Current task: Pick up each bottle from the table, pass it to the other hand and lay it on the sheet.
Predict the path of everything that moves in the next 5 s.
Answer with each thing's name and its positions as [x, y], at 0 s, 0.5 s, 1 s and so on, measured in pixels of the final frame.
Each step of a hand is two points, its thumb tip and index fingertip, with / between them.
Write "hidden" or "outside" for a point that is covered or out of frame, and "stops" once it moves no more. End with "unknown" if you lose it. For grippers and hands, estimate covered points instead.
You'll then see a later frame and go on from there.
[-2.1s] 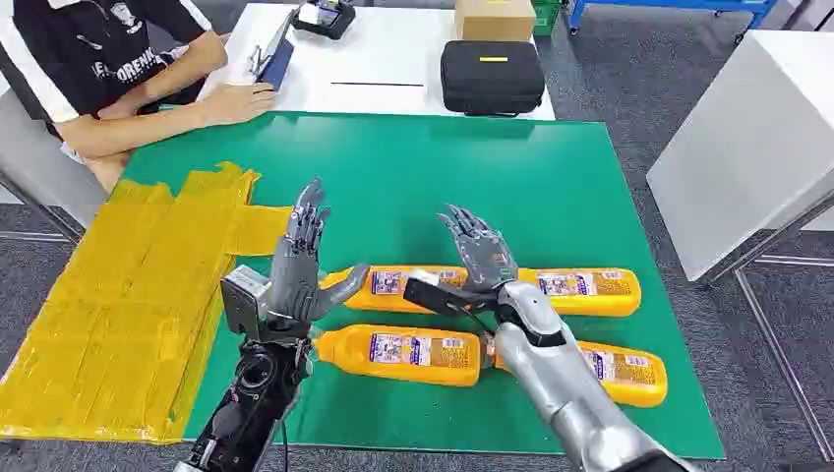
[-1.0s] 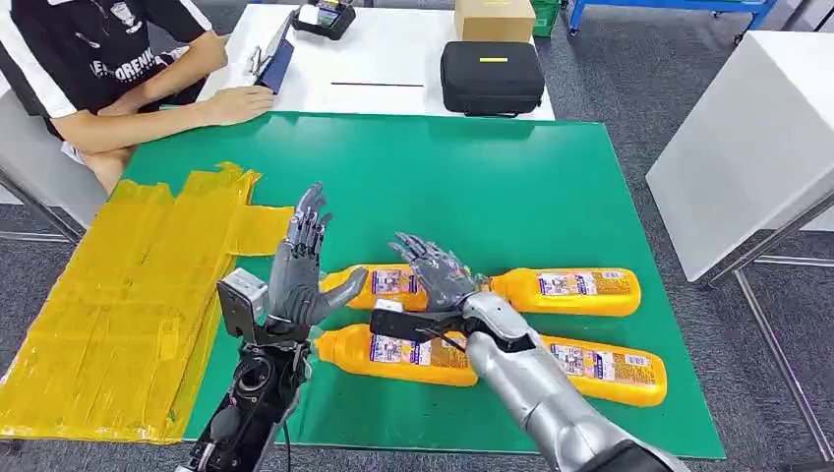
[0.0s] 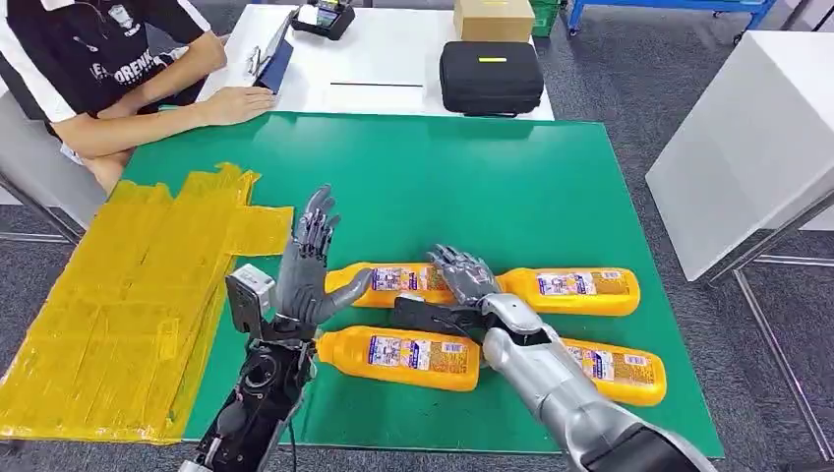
orange juice bottle: [401, 286] [401, 286] [401, 281] [398, 265] [412, 221] [431, 176] [416, 176] [394, 184] [345, 220] [315, 244] [309, 246]
left robot hand: [369, 272]/[327, 188] [375, 272]/[332, 189] [374, 274]/[333, 189] [371, 277]/[328, 193] [368, 281]/[335, 194] [366, 281]/[348, 195] [362, 265]/[352, 199] [358, 252]/[354, 203] [348, 251]/[343, 205] [341, 254]/[333, 210] [338, 255]/[328, 215]
right robot hand: [430, 310]/[429, 253] [434, 309]/[431, 256] [435, 304]/[435, 260] [432, 295]/[435, 249] [438, 268]/[453, 219] [447, 240]/[477, 190] [432, 242]/[463, 190] [413, 248]/[443, 195] [382, 269]/[398, 217] [360, 287]/[372, 233] [357, 290]/[366, 236]

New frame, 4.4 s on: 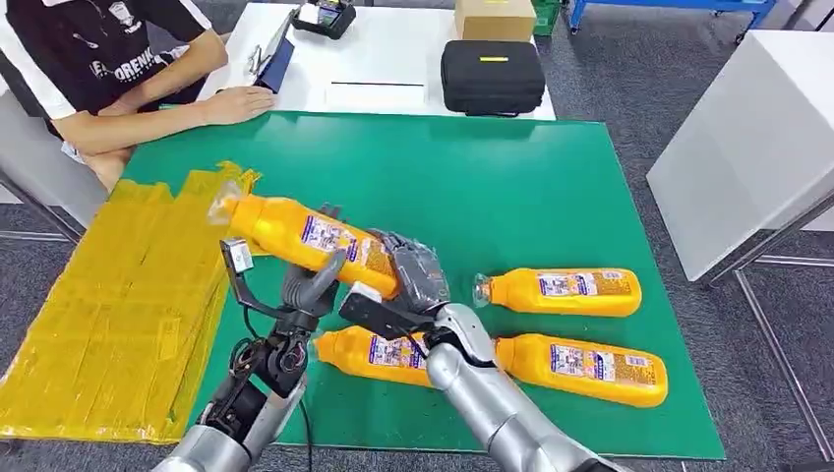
orange juice bottle: [317, 244] [311, 246] [304, 247] [298, 249] [301, 243] [262, 221] [190, 204] [166, 215] [163, 235] [170, 254] [184, 238]
left robot hand: [341, 254]/[334, 209] [339, 255]/[329, 214] [336, 255]/[325, 219] [334, 256]/[321, 224] [335, 246]/[319, 216] [299, 227]/[273, 202] [227, 215]/[197, 186] [186, 231]/[169, 186] [174, 251]/[169, 204] [179, 267]/[181, 225] [193, 277]/[187, 226]
right robot hand: [361, 287]/[373, 232] [358, 289]/[367, 235] [355, 292]/[361, 238] [352, 295]/[356, 241] [354, 294]/[363, 234] [357, 296]/[383, 219] [361, 293]/[407, 203] [365, 290]/[414, 199] [366, 289]/[416, 197] [364, 293]/[411, 199] [360, 297]/[404, 203]

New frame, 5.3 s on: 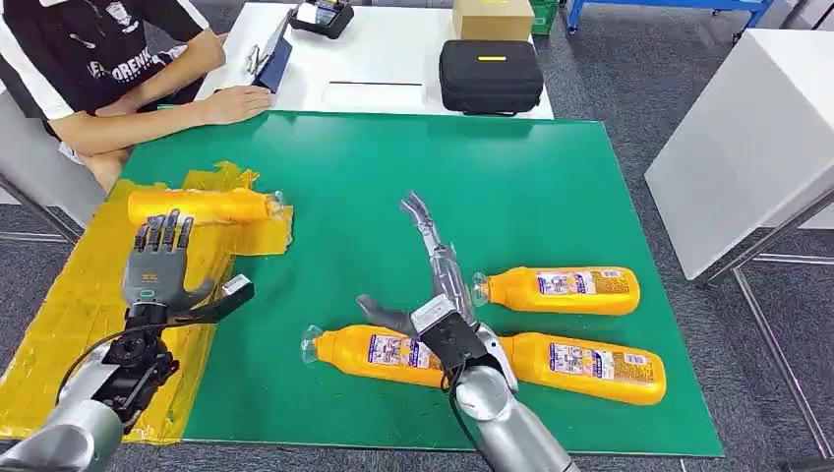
orange juice bottle: [203, 206] [225, 154] [205, 76] [245, 89] [241, 89] [238, 86] [237, 87] [236, 87] [235, 89] [237, 86] [239, 84]
orange juice bottle: [395, 357] [395, 357] [395, 357] [395, 357] [395, 357] [395, 357] [400, 346] [407, 332] [405, 326] [403, 241] [394, 242]
left robot hand: [211, 283]/[189, 218] [224, 265]/[181, 210] [167, 248]/[152, 185] [180, 223]/[164, 186] [244, 222]/[228, 190] [273, 234]/[244, 193] [278, 238]/[247, 196] [278, 240]/[246, 201] [276, 243]/[244, 203] [272, 243]/[244, 201] [297, 246]/[267, 200]
right robot hand: [360, 299]/[401, 203] [358, 300]/[397, 205] [361, 321]/[371, 232] [367, 344]/[361, 258] [373, 391]/[367, 305] [393, 391]/[382, 315] [405, 380]/[392, 313] [414, 366]/[401, 309] [414, 359]/[403, 301] [407, 289]/[427, 226] [400, 291]/[420, 226]
human hand on the left: [253, 89]/[271, 90] [215, 115]/[236, 133] [193, 83]/[219, 95] [240, 98]/[259, 111] [229, 96]/[253, 110] [223, 103]/[243, 113] [222, 104]/[239, 114] [223, 103]/[236, 115] [219, 104]/[235, 116] [222, 100]/[237, 111] [224, 98]/[240, 108]

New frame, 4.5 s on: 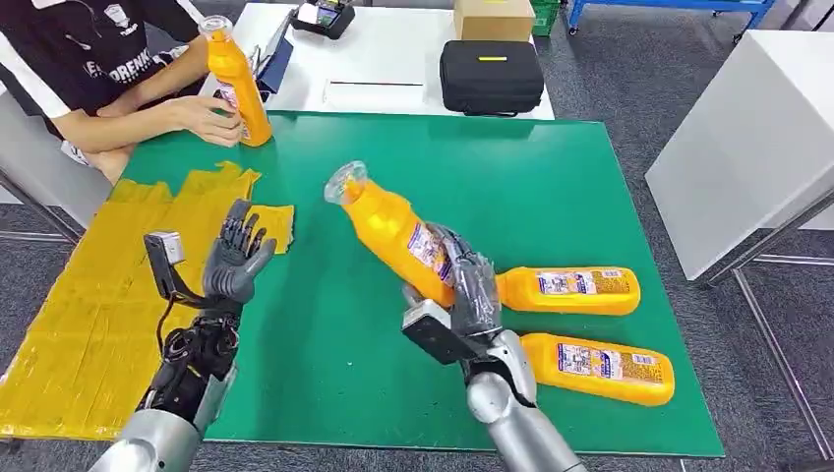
orange juice bottle: [403, 241] [394, 242] [386, 242] [378, 243] [357, 248] [341, 253] [343, 257] [344, 259] [345, 260] [331, 252] [222, 219]
left robot hand: [272, 243]/[244, 201] [297, 246]/[267, 200] [321, 249]/[290, 199] [345, 252]/[313, 198] [346, 250]/[325, 184] [346, 248]/[336, 173] [345, 242]/[339, 181] [345, 237]/[332, 195] [343, 232]/[326, 205] [327, 218]/[306, 197] [265, 232]/[244, 183]
right robot hand: [407, 289]/[427, 226] [400, 291]/[420, 226] [393, 292]/[414, 226] [386, 293]/[407, 227] [368, 296]/[384, 230] [354, 298]/[365, 232] [352, 299]/[361, 233] [352, 300]/[361, 232] [350, 302]/[361, 230] [344, 308]/[365, 224] [340, 306]/[377, 218]

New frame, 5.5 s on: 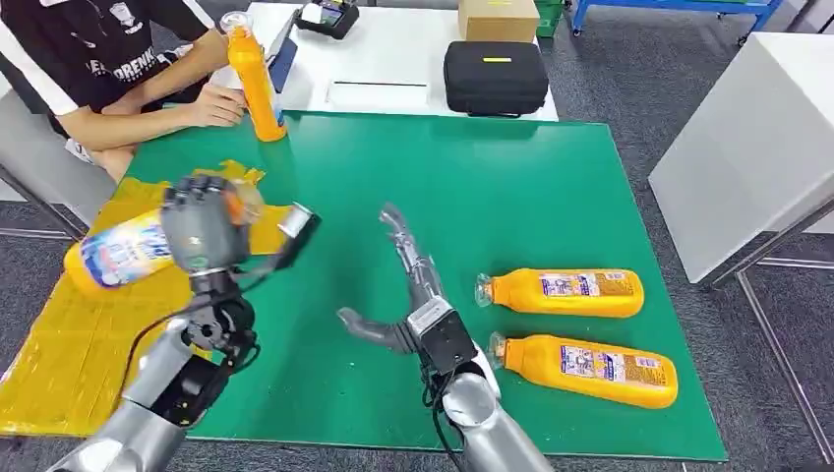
orange juice bottle: [156, 243] [174, 263] [182, 280] [199, 247] [209, 228] [206, 231] [203, 233] [205, 232] [200, 230] [212, 171] [234, 117]
left robot hand: [235, 235]/[222, 183] [254, 274]/[256, 229] [255, 287]/[252, 243] [262, 273]/[234, 222] [271, 264]/[227, 205] [285, 264]/[236, 197] [302, 262]/[249, 186] [307, 263]/[254, 188] [313, 263]/[259, 189] [317, 265]/[266, 193] [320, 267]/[271, 197]
right robot hand: [340, 313]/[382, 215] [354, 324]/[386, 227] [357, 324]/[388, 227] [365, 312]/[401, 217] [389, 307]/[424, 215] [435, 313]/[461, 225] [485, 317]/[504, 237] [506, 320]/[527, 243] [529, 319]/[550, 246] [548, 302]/[565, 236] [560, 293]/[571, 234]
human hand on the left: [235, 90]/[246, 102] [231, 91]/[243, 102] [231, 91]/[242, 102] [230, 91]/[242, 102] [230, 91]/[241, 101] [230, 90]/[240, 100] [231, 89]/[240, 99] [211, 147]/[198, 164] [189, 195]/[160, 218] [193, 152]/[202, 186] [214, 118]/[245, 150]

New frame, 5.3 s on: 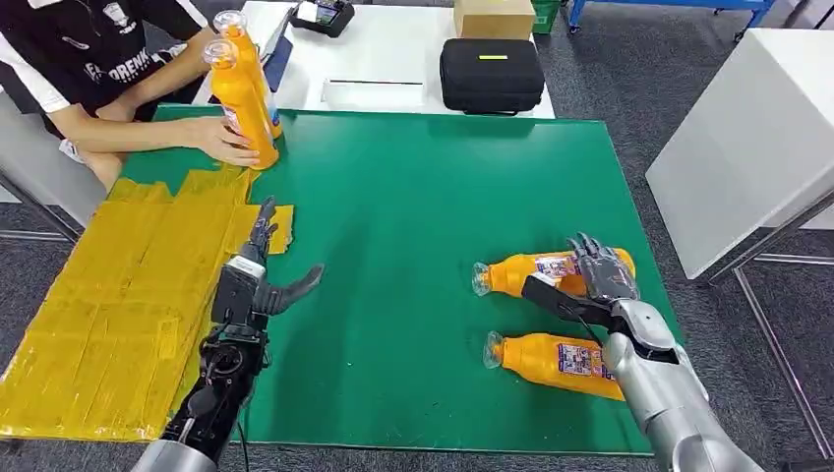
orange juice bottle: [558, 274] [569, 273] [573, 271] [546, 250] [512, 223] [465, 215] [420, 220] [403, 214] [393, 205] [375, 204] [353, 210]
left robot hand: [322, 267]/[272, 198] [324, 268]/[277, 201] [327, 270]/[280, 204] [327, 268]/[283, 204] [327, 265]/[286, 202] [339, 256]/[311, 192] [349, 254]/[325, 186] [359, 259]/[336, 187] [370, 264]/[346, 189] [367, 267]/[339, 195] [356, 270]/[321, 202]
right robot hand: [563, 292]/[571, 240] [574, 293]/[582, 248] [577, 293]/[587, 252] [552, 279]/[567, 237] [520, 262]/[541, 217] [462, 259]/[494, 217] [418, 266]/[451, 222] [403, 262]/[435, 218] [395, 256]/[426, 211] [381, 255]/[409, 210] [364, 258]/[388, 211]
human hand on the left: [229, 121]/[250, 143] [228, 125]/[249, 155] [226, 127]/[246, 160] [226, 126]/[242, 150] [227, 123]/[238, 138] [219, 119]/[229, 128] [199, 104]/[215, 119] [201, 89]/[218, 105] [209, 74]/[224, 90] [213, 72]/[228, 87] [215, 78]/[231, 94]

